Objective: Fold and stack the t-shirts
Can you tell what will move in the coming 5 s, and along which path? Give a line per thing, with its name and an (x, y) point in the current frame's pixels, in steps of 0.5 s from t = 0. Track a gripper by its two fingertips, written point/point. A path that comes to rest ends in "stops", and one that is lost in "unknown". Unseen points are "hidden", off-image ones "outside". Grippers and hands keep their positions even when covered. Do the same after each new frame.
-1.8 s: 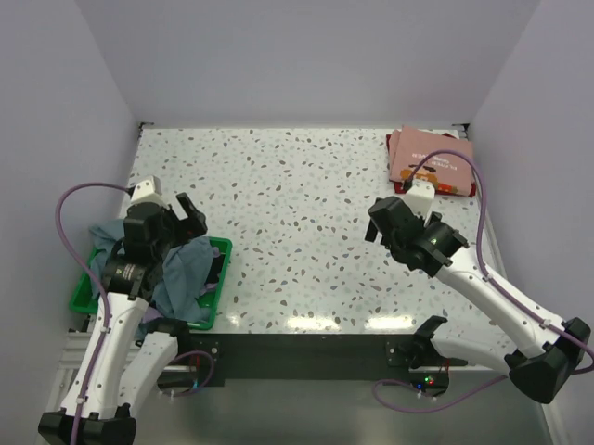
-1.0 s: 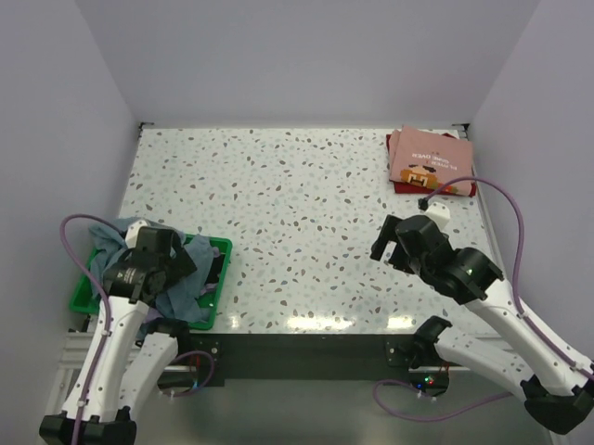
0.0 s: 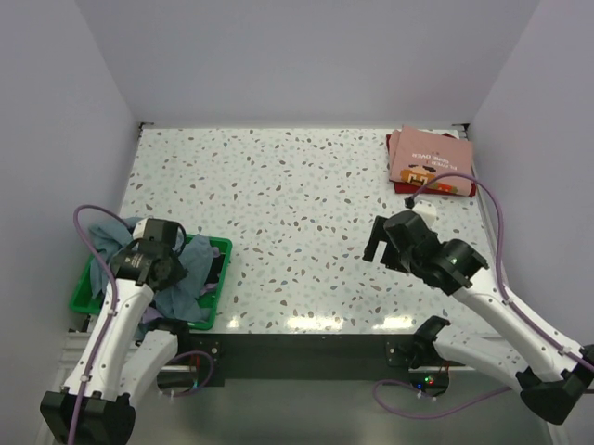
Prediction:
blue-grey t-shirt: (160, 272) (171, 262) (184, 210) (316, 179) (338, 214) (330, 233) (330, 233) (330, 232) (329, 229) (346, 233) (353, 231)
robot's left gripper: (172, 280)/(178, 276) (185, 215)/(185, 215) (252, 93)/(252, 93) (315, 35)/(315, 35) (241, 194)/(260, 182) (241, 230)/(265, 225) (255, 234)/(277, 235) (266, 234)/(287, 236) (269, 233)/(287, 235) (273, 233)/(291, 235) (289, 202)/(306, 205)
robot's right gripper: (366, 250)/(400, 259) (363, 241)/(398, 247) (370, 232)/(406, 239) (378, 225)/(415, 233) (379, 238)/(415, 247) (371, 259)/(404, 269) (380, 265)/(407, 280) (387, 267)/(391, 268) (400, 241)/(400, 241) (422, 224)/(423, 224) (412, 205)/(432, 214)

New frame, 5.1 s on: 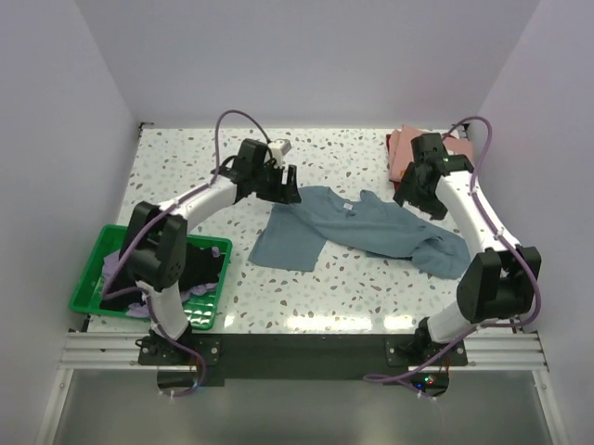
blue-grey t-shirt: (355, 230) (353, 230) (353, 231) (353, 230) (353, 229) (368, 211) (357, 214) (345, 230) stops
robot's left gripper: (281, 197)/(300, 201) (246, 232)/(266, 235) (246, 240)/(264, 243) (252, 257)/(265, 258) (261, 263)/(261, 263) (247, 199)/(247, 199) (206, 183)/(206, 183) (212, 189)/(212, 189) (212, 193)/(212, 193) stops
robot's right gripper: (404, 205)/(431, 217) (389, 238)/(415, 253) (399, 241)/(399, 242) (401, 238)/(401, 238) (401, 236)/(401, 236) (418, 209)/(419, 209) (417, 181)/(437, 192) (378, 236)/(399, 246) (372, 228)/(386, 234) (372, 223)/(383, 228) (371, 215)/(382, 220)

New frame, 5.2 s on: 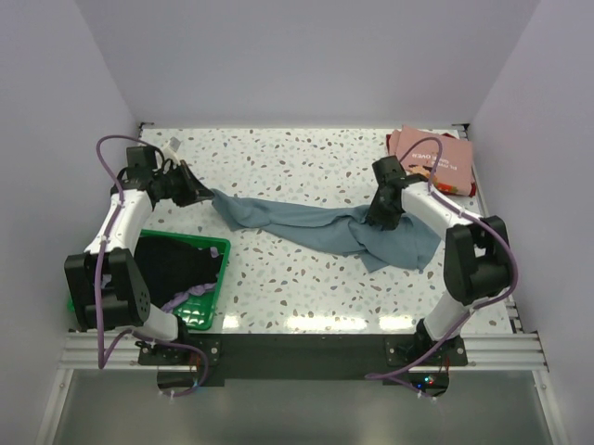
blue-grey t-shirt: (345, 231) (345, 231) (345, 225) (344, 218) (332, 152) (303, 120) (297, 156) (320, 183) (349, 135) (339, 159) (306, 222)
robot's left gripper: (213, 195)/(213, 195) (214, 195)/(214, 195) (214, 195)/(214, 195) (230, 154)/(230, 154) (187, 28)/(187, 28) outside outside (237, 43)/(237, 43) outside outside (239, 5)/(239, 5)
robot's right gripper: (372, 223)/(382, 227) (372, 217)/(376, 219) (380, 224)/(380, 224) (416, 185)/(416, 186) (433, 103)/(433, 103) (476, 90)/(476, 90) (470, 83)/(470, 83) (428, 105)/(428, 105) (500, 88)/(500, 88) (592, 111)/(592, 111) (482, 124)/(482, 124)

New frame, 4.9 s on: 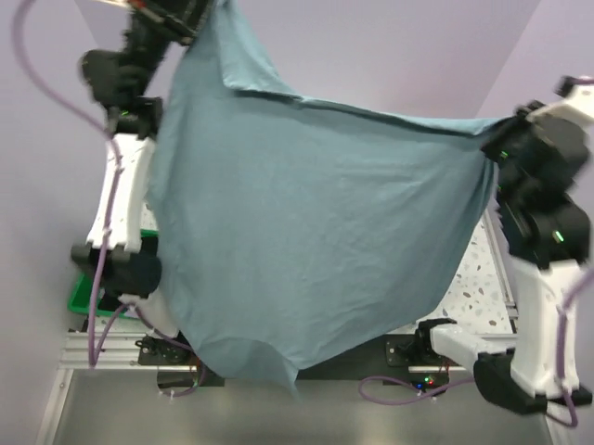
blue-grey t-shirt: (304, 215) (316, 246) (325, 257) (325, 257) (325, 253) (326, 243) (327, 233) (328, 226) (328, 225) (327, 218) (327, 205)
robot's left gripper: outside (270, 144)/(280, 132) (256, 131)/(274, 124) (256, 195)/(274, 185) (259, 195)/(276, 186) (271, 168)/(286, 160) (273, 158)/(288, 150) (261, 158)/(279, 153) (264, 189)/(281, 183) (267, 177)/(284, 172) (265, 165)/(283, 160)
robot's right gripper: (501, 119)/(502, 119) (416, 171)/(445, 182) (383, 204)/(412, 216) (371, 230)/(399, 243) (375, 230)/(402, 243) (381, 210)/(407, 223) (380, 199)/(406, 212) (365, 199)/(393, 210) (362, 213)/(390, 224) (362, 216)/(389, 227) (364, 201)/(391, 211)

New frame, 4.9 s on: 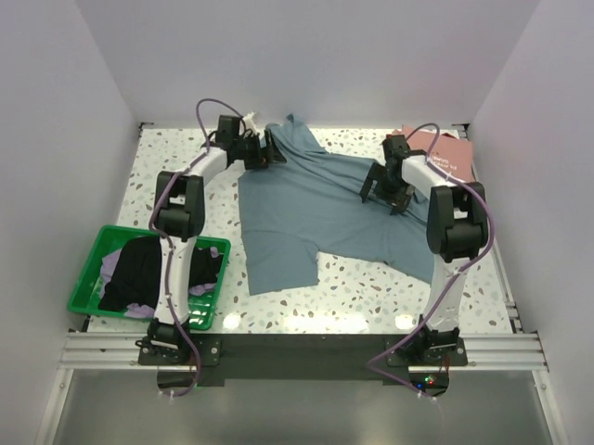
blue-grey t-shirt: (327, 205) (328, 206) (329, 206) (329, 207) (329, 207) (331, 206) (333, 205) (337, 202) (336, 197) stops
robot's left gripper: (268, 165)/(285, 161) (253, 175)/(278, 175) (249, 253)/(262, 254) (249, 279)/(260, 279) (246, 289)/(256, 288) (257, 285)/(257, 285) (261, 249)/(261, 249) (249, 208)/(249, 208) (242, 183)/(242, 183) (233, 170)/(233, 170) (228, 165)/(228, 165)
robot's right gripper: (365, 201)/(391, 213) (369, 198)/(396, 209) (377, 234)/(406, 245) (378, 239)/(408, 250) (381, 245)/(411, 256) (382, 247)/(412, 258) (410, 254)/(437, 272) (413, 262)/(438, 283) (410, 266)/(434, 286) (401, 258)/(426, 276) (412, 244)/(436, 264)

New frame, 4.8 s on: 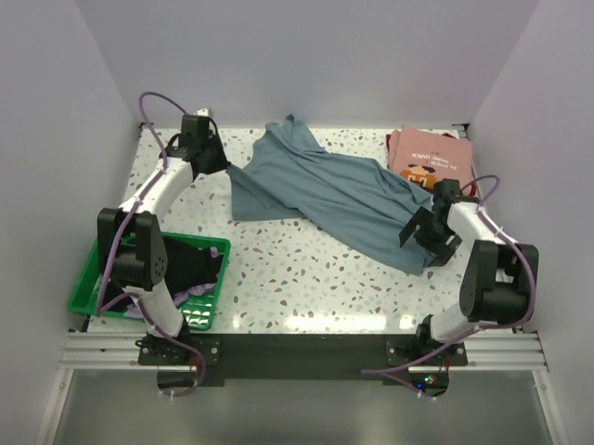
blue-grey t-shirt: (333, 194) (334, 196) (334, 197) (334, 197) (334, 197) (333, 199) (329, 210) (327, 212) (329, 212) (332, 203) (334, 198)
robot's left gripper: (228, 165)/(228, 165) (230, 165)/(230, 165) (232, 161)/(232, 161) (232, 162)/(232, 162) (232, 160)/(232, 160) (227, 168)/(227, 168) (220, 211)/(220, 211) (216, 219)/(216, 219) (235, 201)/(235, 201) (249, 158)/(249, 158) (256, 141)/(256, 141)
robot's right gripper: (403, 246)/(429, 265) (408, 264)/(428, 281) (395, 285)/(411, 296) (396, 293)/(406, 301) (400, 297)/(401, 298) (406, 283)/(407, 283) (417, 292)/(417, 292) (416, 289)/(416, 289) (407, 294)/(407, 295) (416, 273)/(416, 273) (420, 262)/(420, 262)

